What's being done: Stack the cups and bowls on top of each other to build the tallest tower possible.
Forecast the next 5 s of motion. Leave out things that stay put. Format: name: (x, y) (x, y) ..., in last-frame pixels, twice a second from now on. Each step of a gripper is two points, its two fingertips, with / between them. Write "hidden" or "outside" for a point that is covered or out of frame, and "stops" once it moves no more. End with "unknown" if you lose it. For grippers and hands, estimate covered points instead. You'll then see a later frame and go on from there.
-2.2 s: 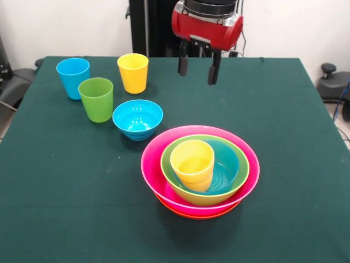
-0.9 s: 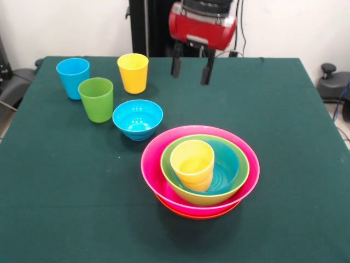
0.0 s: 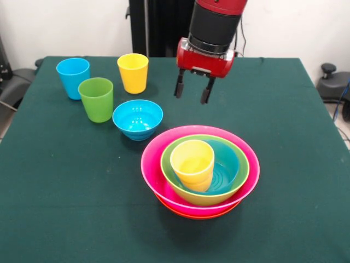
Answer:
small blue bowl: (138, 119) (138, 119) (138, 119) (124, 116) (125, 116) (125, 117) (125, 117) (125, 117) (131, 115) (141, 112) (138, 108)
gripper: (203, 104)/(184, 99) (190, 106)/(171, 101) (184, 125)/(166, 121) (177, 132)/(160, 129) (173, 130)/(155, 127) (175, 128)/(157, 125) (168, 121)/(149, 117) (167, 118)/(148, 114) (171, 119)/(153, 115) (160, 111)/(144, 107) (151, 108)/(135, 103)

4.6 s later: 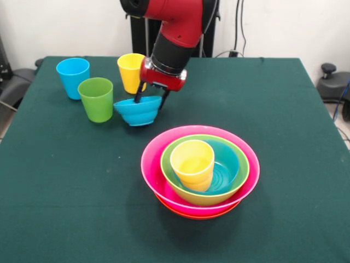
small blue bowl: (139, 110) (137, 107) (136, 114) (140, 120) (147, 120) (154, 117) (151, 116) (151, 106) (161, 83) (177, 86) (194, 108)
gripper: (156, 110)/(141, 105) (150, 108)/(134, 103) (151, 113)/(135, 108) (164, 119)/(147, 114) (177, 123)/(160, 120) (183, 125)/(166, 122) (172, 121)/(169, 120) (175, 104)/(175, 104) (185, 82)/(185, 82) (200, 85)/(200, 85) (222, 104)/(222, 104)

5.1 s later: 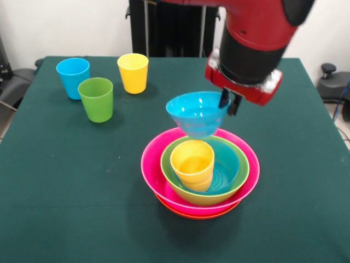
small blue bowl: (198, 113) (203, 130) (202, 128) (199, 127) (198, 128) (197, 130) (197, 132) (197, 136) (194, 145) (193, 146) (192, 147)
gripper: (226, 112)/(226, 112) (233, 137)/(233, 137) (230, 138)/(230, 138) (226, 138)/(226, 138) (225, 138)/(225, 138) (225, 141)/(225, 141) (224, 147)/(224, 147) (224, 153)/(224, 153) (223, 158)/(223, 158) (222, 161)/(222, 161) (220, 162)/(220, 162)

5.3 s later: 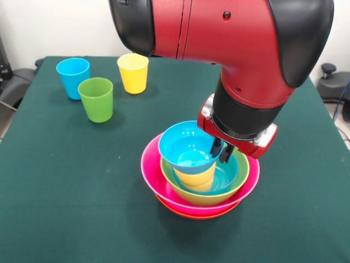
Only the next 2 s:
gripper: (219, 162)/(219, 162) (229, 168)/(207, 156) (231, 168)/(208, 155) (239, 154)/(215, 141) (246, 126)/(221, 114)

